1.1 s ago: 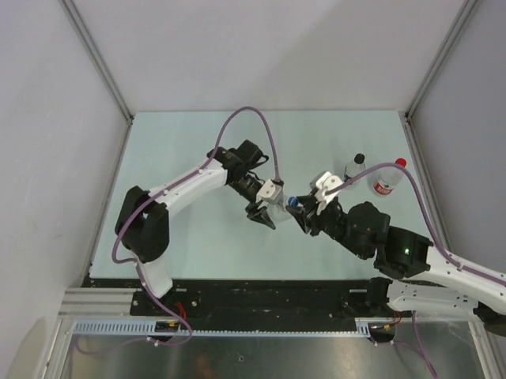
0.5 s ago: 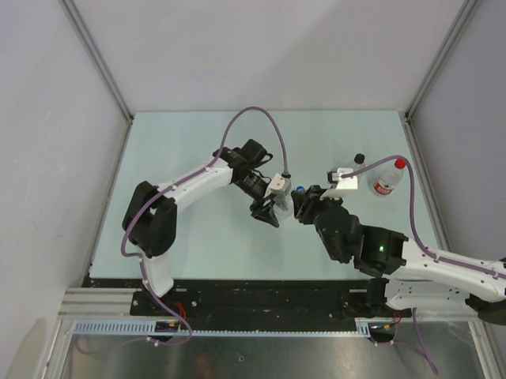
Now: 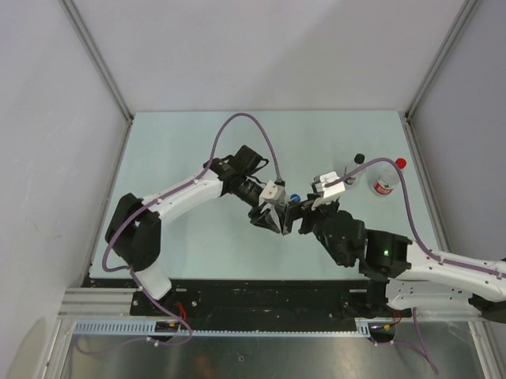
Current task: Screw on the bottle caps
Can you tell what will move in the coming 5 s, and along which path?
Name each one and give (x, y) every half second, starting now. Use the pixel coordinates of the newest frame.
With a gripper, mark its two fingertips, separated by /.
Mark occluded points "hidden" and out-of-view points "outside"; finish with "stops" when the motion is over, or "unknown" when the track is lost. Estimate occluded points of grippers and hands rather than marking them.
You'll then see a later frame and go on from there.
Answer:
clear bottle with blue cap: (281, 211) (278, 220) (281, 204) (281, 210) (277, 219) (278, 218) (281, 208) (285, 198) (285, 199) stops
robot's left gripper: (289, 216)/(280, 231) (279, 228)/(274, 244) (284, 205)/(288, 220) (286, 217)/(288, 234) (286, 222)/(287, 240) (287, 223)/(287, 241) (284, 203)/(290, 219) (280, 196)/(290, 209) (286, 198)/(295, 213) (288, 199)/(296, 214) (286, 195)/(299, 219)
robot's right gripper: (277, 205)/(307, 194) (289, 226)/(310, 202) (284, 229)/(304, 200) (290, 220)/(309, 199) (278, 215)/(295, 197) (278, 207)/(286, 199) (283, 187)/(292, 185) (292, 176)/(301, 178) (282, 176)/(313, 173) (287, 182)/(314, 180) (295, 180)/(305, 179)

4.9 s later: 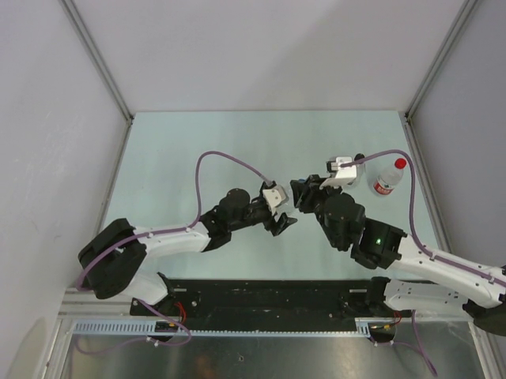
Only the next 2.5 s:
clear bottle with blue cap: (287, 202) hidden hidden (372, 198) stops
robot's left gripper: (287, 198)/(297, 219) (293, 166)/(313, 185) (265, 162)/(289, 172) (245, 185)/(269, 192) (228, 196)/(254, 199) (219, 205)/(244, 206)
robot's right gripper: (294, 181)/(303, 180) (344, 165)/(354, 168) (381, 180)/(390, 184) (374, 173)/(402, 186) (346, 178)/(374, 179) (283, 226)/(305, 213)

